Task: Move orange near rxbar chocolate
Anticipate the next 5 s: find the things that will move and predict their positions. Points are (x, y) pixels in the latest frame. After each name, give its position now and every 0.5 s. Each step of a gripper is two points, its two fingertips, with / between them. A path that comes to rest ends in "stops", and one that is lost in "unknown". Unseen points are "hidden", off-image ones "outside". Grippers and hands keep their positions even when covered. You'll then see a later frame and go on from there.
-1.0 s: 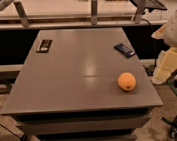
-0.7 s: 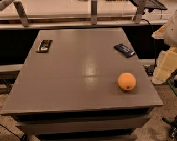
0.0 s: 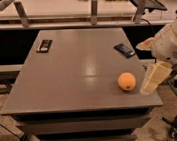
orange: (127, 82) (127, 82) (127, 82) (127, 82) (127, 82) (127, 82) (127, 82) (125, 79) (121, 72) (110, 60) (98, 48)
robot gripper: (136, 47)/(144, 93) (120, 56)/(129, 101) (116, 61)/(124, 103) (118, 63)/(125, 103) (119, 65)/(125, 103) (120, 70)/(124, 98) (121, 76)/(124, 93) (119, 74)/(122, 90) (115, 67)/(118, 83) (105, 55)/(107, 70) (94, 42)/(97, 57)

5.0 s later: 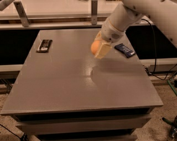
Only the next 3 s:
orange: (98, 48) (83, 44) (70, 41) (61, 41) (55, 41) (55, 41) (54, 43)
robot gripper: (94, 42)/(97, 57) (79, 39)/(82, 52) (66, 36)/(69, 50) (57, 36)/(60, 49) (51, 36)/(54, 49) (52, 36)/(54, 50) (51, 36)/(54, 52)

